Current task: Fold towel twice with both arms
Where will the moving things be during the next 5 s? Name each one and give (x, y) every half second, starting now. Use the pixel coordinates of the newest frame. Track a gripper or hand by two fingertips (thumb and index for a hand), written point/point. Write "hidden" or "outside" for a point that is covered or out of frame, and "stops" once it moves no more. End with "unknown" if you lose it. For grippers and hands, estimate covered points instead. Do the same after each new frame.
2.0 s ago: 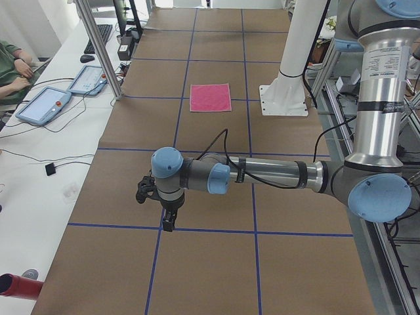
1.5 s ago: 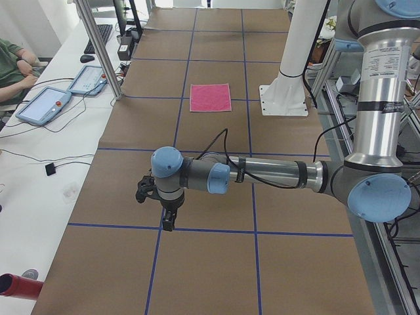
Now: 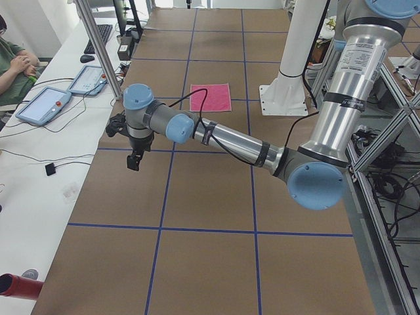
hand on the right: (26, 57)/(30, 60) (27, 59)/(32, 63) (29, 60)/(34, 64) (29, 61)/(35, 64) (30, 61)/(36, 64) (31, 61)/(37, 64) stops
robot's left gripper: (138, 159)/(148, 142) (164, 127)/(168, 111) (189, 115)/(187, 101) (211, 106)/(208, 92) (226, 107)/(222, 94) (227, 109)/(224, 96) (227, 111)/(224, 98) stops
robot's right gripper: (188, 13)/(189, 8) (185, 23)/(185, 17) (189, 39)/(190, 34) (192, 45)/(192, 41) stops

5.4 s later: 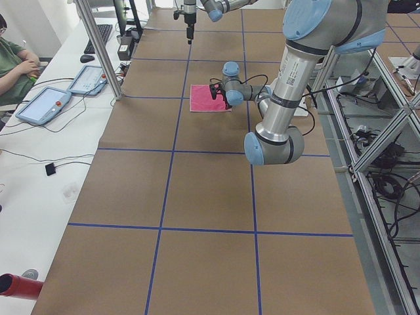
hand (with wristwatch) on the left: (34, 68)/(37, 75) (35, 68)/(37, 75) (36, 68)/(39, 74) (38, 68)/(41, 73) (39, 68)/(43, 72) (28, 55)/(30, 57) (15, 42)/(15, 40) (3, 29)/(1, 24) (2, 27)/(0, 21) (3, 25)/(1, 19) (3, 24)/(1, 17)
hand on the right: (33, 62)/(39, 67) (34, 63)/(40, 68) (34, 67)/(39, 71) (33, 71)/(39, 75) (33, 75)/(38, 79) (31, 74)/(37, 78) (29, 73)/(35, 77) (28, 72)/(34, 77) stops

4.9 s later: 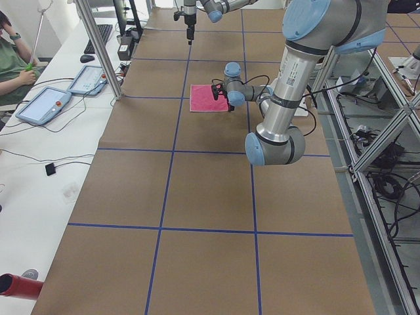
robot's left gripper: (230, 111)/(226, 99) (230, 111)/(227, 99) (229, 109)/(227, 100) (229, 106)/(228, 103) (228, 102)/(228, 102) stops
robot's right gripper: (192, 47)/(194, 42) (192, 47)/(194, 42) (192, 47)/(194, 42) (192, 47)/(194, 42) (192, 47)/(194, 42) (198, 51)/(200, 47) (210, 68)/(213, 64) (220, 82)/(224, 77) (227, 86)/(229, 81) (228, 89)/(230, 83) (228, 89)/(230, 86)

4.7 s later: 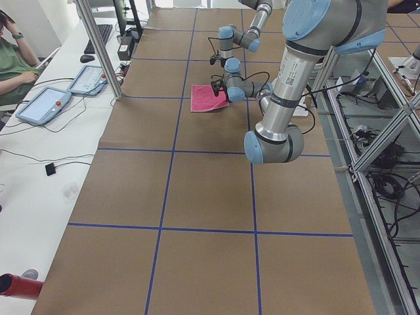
pink and grey towel: (211, 97) (210, 97) (210, 97) (206, 96) (203, 97) (202, 98) stops
robot's left gripper: (228, 101)/(228, 101) (228, 101)/(227, 101) (226, 98)/(226, 98) (218, 92)/(218, 92) (212, 93)/(212, 93) (208, 96)/(208, 96) (203, 97)/(203, 97) (201, 98)/(201, 98) (200, 98)/(199, 98) (200, 100)/(197, 95) (198, 101)/(193, 89)
robot's right gripper: (228, 89)/(230, 85) (229, 87)/(229, 87) (229, 86)/(229, 86) (221, 80)/(221, 80) (214, 80)/(214, 80) (208, 80)/(208, 79) (205, 79)/(205, 79) (203, 80)/(203, 80) (201, 80)/(201, 80) (198, 80)/(202, 77) (197, 79)/(202, 74)

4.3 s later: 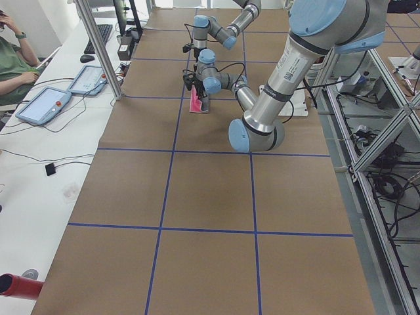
robot's left gripper: (199, 98)/(198, 97) (199, 101)/(194, 90) (198, 100)/(193, 88) (198, 103)/(193, 91) (192, 106)/(187, 94) (182, 109)/(178, 96) (174, 107)/(170, 95) (171, 108)/(167, 95) stops
robot's right gripper: (200, 80)/(201, 79) (197, 79)/(202, 75) (197, 79)/(203, 74) (197, 79)/(202, 74) (196, 78)/(202, 74) (197, 78)/(203, 73) (202, 80)/(208, 75) (205, 85)/(212, 80) (204, 87)/(212, 82) (203, 89)/(210, 84) (203, 89)/(209, 85)

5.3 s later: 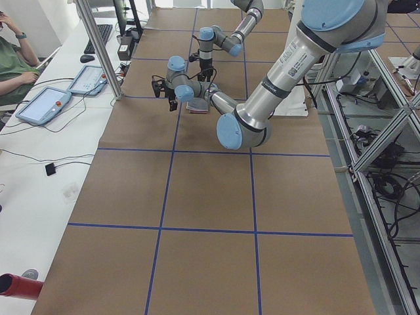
pink and grey towel: (198, 99) (198, 99) (199, 98) (209, 100) (220, 102) (224, 103) (228, 105) stops
robot's left gripper: (172, 111)/(167, 98) (172, 111)/(168, 98) (172, 110)/(168, 98) (172, 111)/(167, 99) (172, 115)/(168, 102) (172, 115)/(168, 103) (172, 115)/(168, 102) (176, 107)/(172, 94) (193, 103)/(188, 91) (220, 103)/(214, 91) (228, 106)/(223, 95)
robot's right gripper: (203, 89)/(208, 85) (204, 88)/(206, 87) (208, 86)/(208, 86) (220, 85)/(220, 85) (238, 94)/(238, 94) (241, 99)/(241, 98) (229, 93)/(233, 90) (210, 75)/(216, 72) (195, 60)/(199, 57) (189, 58)/(194, 54) (189, 58)/(193, 55)

